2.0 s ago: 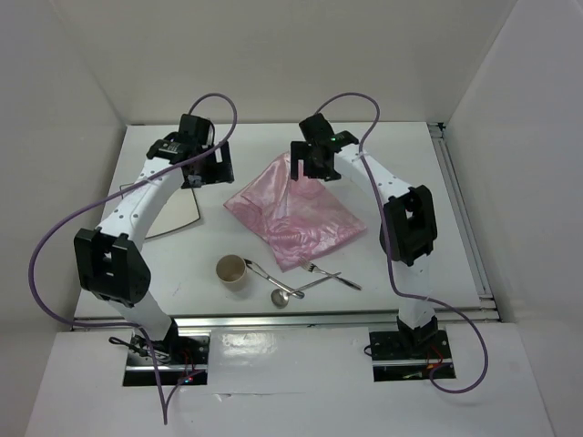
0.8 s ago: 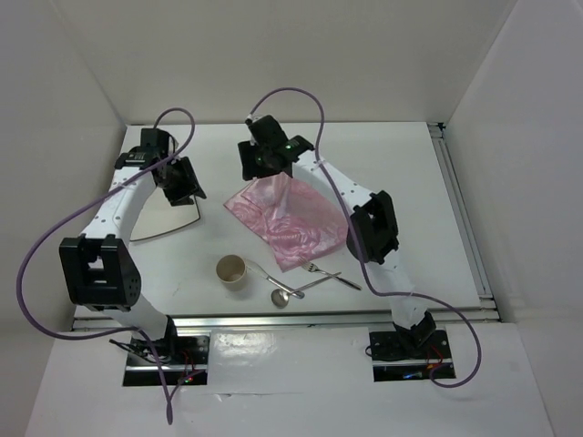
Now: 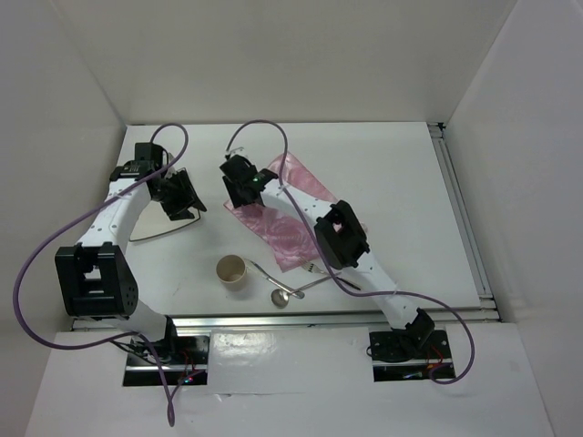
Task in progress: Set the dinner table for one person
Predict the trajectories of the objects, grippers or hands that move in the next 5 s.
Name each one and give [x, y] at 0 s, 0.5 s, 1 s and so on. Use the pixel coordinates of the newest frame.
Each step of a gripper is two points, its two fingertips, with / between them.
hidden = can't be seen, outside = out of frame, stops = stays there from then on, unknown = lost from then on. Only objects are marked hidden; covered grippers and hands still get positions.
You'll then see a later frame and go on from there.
pink satin placemat: [294, 212] [294, 212] [294, 214] [293, 220] [294, 219] [285, 199] [263, 159] [261, 148] [275, 166] [284, 144] [290, 154]
robot's left gripper: [193, 216]/[205, 208] [194, 219]/[207, 211] [207, 204]/[223, 193] [215, 211]/[233, 203] [213, 218]/[232, 212] [231, 199]/[231, 199] [192, 114]/[192, 114] [153, 104]/[153, 104] [164, 93]/[164, 93] [183, 81]/[183, 81] [186, 162]/[196, 154]
robot's right gripper: [240, 201]/[255, 195] [247, 196]/[250, 194] [248, 195]/[248, 195] [255, 177]/[255, 177] [269, 179]/[269, 179] [282, 174]/[282, 174] [352, 94]/[352, 94] [383, 96]/[383, 96] [384, 98]/[384, 98] [388, 90]/[388, 90] [380, 156]/[396, 162]

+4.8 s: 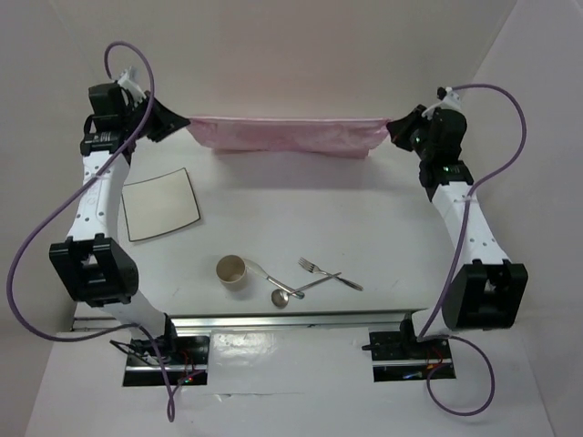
pink satin placemat: [289, 136] [292, 185] [292, 200] [292, 200] [292, 202] [291, 206] stops
robot's left gripper: [187, 121]/[187, 121] [177, 186]/[194, 172] [223, 196]/[223, 196] [227, 226]/[227, 226] [225, 230]/[225, 230] [221, 235]/[221, 235] [179, 194]/[202, 184] [125, 241]/[141, 219] [136, 256]/[147, 230] [140, 242]/[148, 219] [145, 234]/[149, 219]
robot's right gripper: [391, 124]/[391, 124] [377, 183]/[401, 194] [356, 198]/[356, 198] [353, 226]/[353, 226] [354, 243]/[354, 243] [356, 249]/[356, 249] [333, 185]/[359, 190] [330, 204]/[355, 208] [329, 210]/[353, 215] [331, 210]/[354, 215] [330, 203]/[352, 207]

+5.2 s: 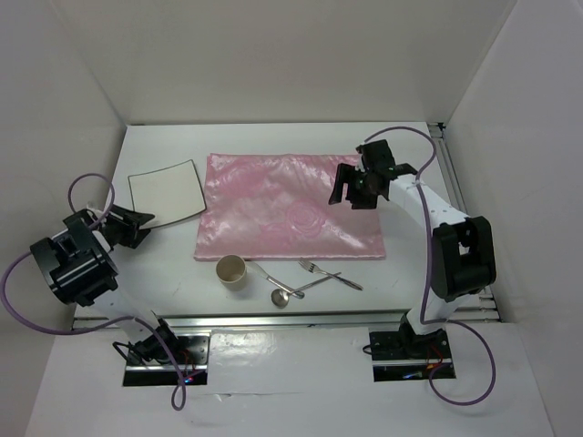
square white plate: [167, 195] [167, 195] [167, 194] [169, 192] [161, 184] [192, 160] [237, 165] [265, 182] [291, 198] [294, 204] [294, 206]
robot's left gripper: [148, 231]/[152, 216] [149, 229]/[152, 217] [149, 228]/[149, 224] [147, 220]/[147, 220] [142, 208]/[142, 208] [165, 184]/[165, 184] [227, 190]/[227, 190] [254, 207]/[254, 207] [268, 215]/[268, 215] [269, 224]/[269, 224] [263, 231]/[277, 211]
robot's right gripper: [330, 202]/[352, 207] [325, 198]/[347, 202] [323, 199]/[345, 203] [322, 199]/[345, 203] [320, 203]/[343, 205] [320, 202]/[343, 205] [326, 195]/[350, 198] [336, 191]/[361, 195] [341, 202]/[367, 206] [341, 206]/[367, 210] [338, 212]/[365, 216]

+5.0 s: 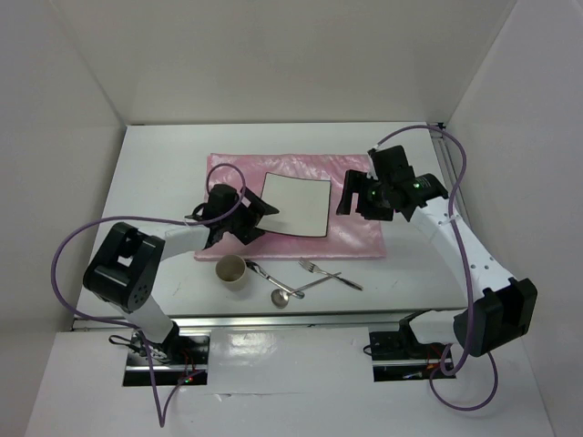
beige cup: [231, 272] [231, 272] [231, 272] [230, 274] [257, 198] [343, 151] [348, 160] [353, 162] stops
robot's left gripper: [263, 231]/[277, 211] [238, 216]/[259, 198] [147, 186]/[171, 163] [140, 198]/[164, 175] [145, 197]/[169, 176] [167, 207]/[193, 190] [182, 225]/[209, 211] [185, 225]/[213, 213] [201, 250]/[228, 241] [211, 259]/[238, 252] [211, 259]/[238, 252]
robot's right gripper: [338, 212]/[365, 216] [330, 218]/[356, 222] [236, 271]/[261, 256] [238, 269]/[243, 266] [280, 180]/[280, 179] [356, 152]/[357, 152] [365, 159]/[365, 159] [352, 157]/[377, 164] [349, 172]/[377, 176] [323, 273]/[339, 272] [322, 278]/[336, 272]

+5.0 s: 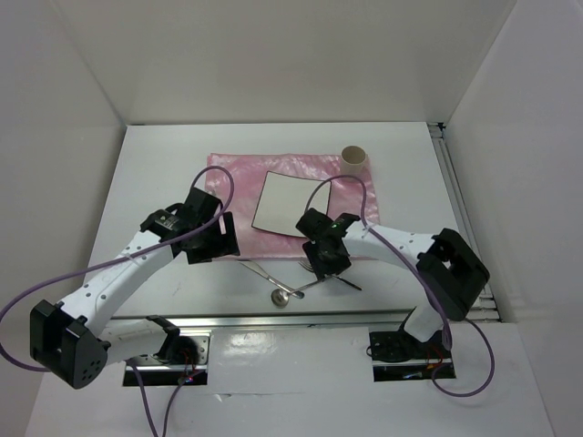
metal fork: [330, 274] [327, 272] [323, 271] [322, 269] [322, 268] [321, 267] [320, 267] [319, 269] [315, 264] [290, 232] [249, 211]
robot's left gripper: [211, 259]/[238, 252] [212, 259]/[239, 253] [212, 259]/[239, 253] [212, 259]/[239, 252] [212, 259]/[239, 252] [212, 258]/[239, 252] [212, 257]/[239, 251] [212, 257]/[239, 251] [211, 257]/[238, 251] [193, 226]/[222, 216] [163, 219]/[191, 203]
robot's right gripper: [322, 278]/[336, 272] [321, 275]/[328, 270] [322, 270]/[322, 270] [318, 270]/[322, 267] [314, 269]/[322, 264] [312, 267]/[319, 262] [314, 268]/[321, 262] [316, 271]/[319, 268] [314, 265]/[315, 264] [279, 223]/[281, 222] [232, 202]/[233, 202]

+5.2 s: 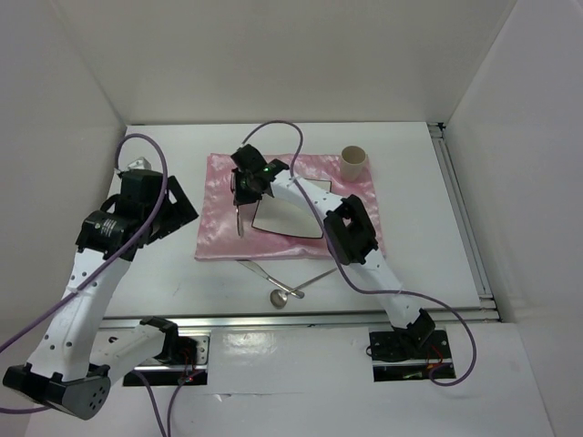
metal spoon: [300, 287] [300, 287] [300, 287] [300, 287] [300, 287] [300, 286] [297, 283] [294, 270] [304, 245] [333, 210] [348, 208]
robot's right gripper: [236, 203]/[238, 203] [229, 197]/[244, 198] [272, 207]/[286, 204] [314, 286]/[323, 274] [303, 282]/[307, 267] [303, 286]/[304, 271] [302, 283]/[302, 279] [303, 278]/[303, 276] [304, 244]/[305, 241] [335, 212]/[337, 212] [348, 215]/[351, 215]

